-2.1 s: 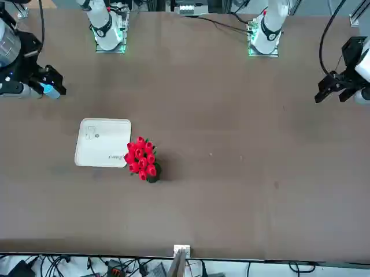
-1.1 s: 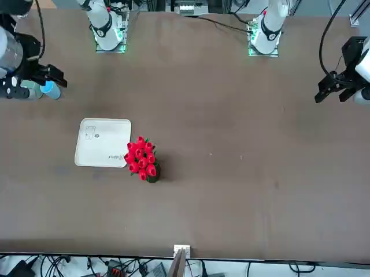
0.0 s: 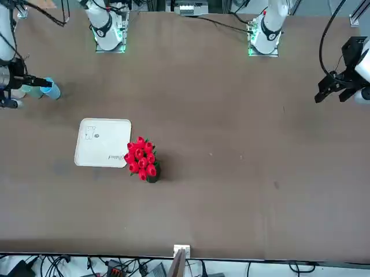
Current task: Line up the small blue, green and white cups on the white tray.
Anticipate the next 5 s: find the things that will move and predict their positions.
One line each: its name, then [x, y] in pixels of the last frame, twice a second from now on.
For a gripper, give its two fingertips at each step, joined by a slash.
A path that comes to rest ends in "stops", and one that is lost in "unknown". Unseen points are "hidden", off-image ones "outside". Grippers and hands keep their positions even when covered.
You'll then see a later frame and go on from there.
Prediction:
small blue cup: [51, 90] [51, 90] [51, 90] [51, 90] [51, 91] [51, 92] [62, 108] [97, 129] [113, 138] [116, 139] [116, 139]
left gripper: [51, 85]/[36, 83] [56, 84]/[38, 81] [60, 85]/[39, 83] [62, 89]/[40, 86] [61, 91]/[43, 88] [60, 92]/[45, 90] [71, 107]/[55, 106] [106, 126]/[90, 126] [122, 136]/[106, 136] [125, 138]/[109, 138] [122, 138]/[103, 135]

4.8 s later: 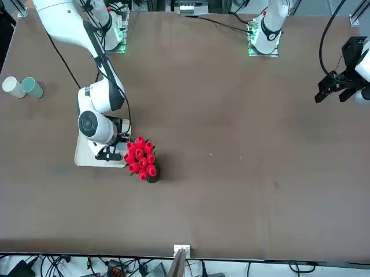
left gripper: [128, 138]/[107, 137] [116, 138]/[98, 133] [88, 139]/[75, 127] [46, 132]/[40, 112] [21, 116]/[17, 94] [17, 99]/[14, 79] [22, 99]/[20, 81] [28, 100]/[26, 83] [33, 98]/[31, 84] [34, 94]/[31, 83] [35, 98]/[30, 86]

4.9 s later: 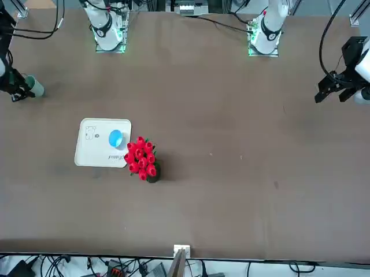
small green cup: [34, 87] [35, 95] [68, 120] [88, 132] [99, 139] stops
left gripper: [35, 95]/[31, 84] [35, 104]/[30, 92] [68, 130]/[63, 118] [88, 143]/[84, 130] [99, 150]/[96, 137] [99, 150]/[96, 137] [98, 149]/[94, 137] [99, 150]/[95, 137] [98, 152]/[96, 137] [90, 154]/[91, 134] [52, 138]/[53, 115]

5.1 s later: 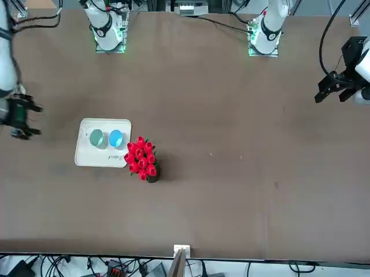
small white cup: [14, 87] [14, 87] [14, 87] [14, 87] [14, 87] [14, 87] [14, 86] [23, 92] [41, 106] [59, 120] [74, 130]
left gripper: [40, 133]/[42, 110] [10, 107]/[9, 85] [8, 101]/[8, 82] [10, 99]/[9, 81] [14, 99]/[13, 84] [16, 97]/[13, 85] [16, 95]/[12, 84] [25, 102]/[20, 91] [43, 117]/[38, 105] [61, 132]/[56, 120] [75, 141]/[71, 130]

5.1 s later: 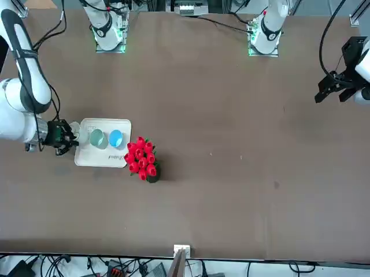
small white cup: [77, 132] [79, 134] [80, 137] stops
left gripper: [79, 144]/[75, 132] [80, 145]/[76, 134] [81, 147]/[77, 136] [83, 148]/[79, 137] [82, 148]/[79, 137] [82, 149]/[79, 137] [79, 153]/[80, 135] [71, 151]/[72, 129] [60, 142]/[57, 126] [48, 131]/[41, 124] [45, 123]/[36, 119]

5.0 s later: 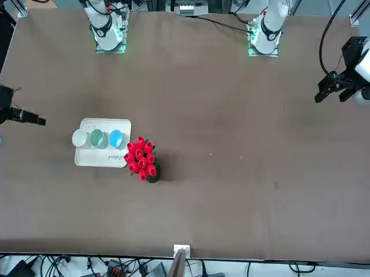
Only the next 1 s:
left gripper: [45, 123]/[36, 119] [51, 111]/[29, 117] [62, 103]/[40, 107]

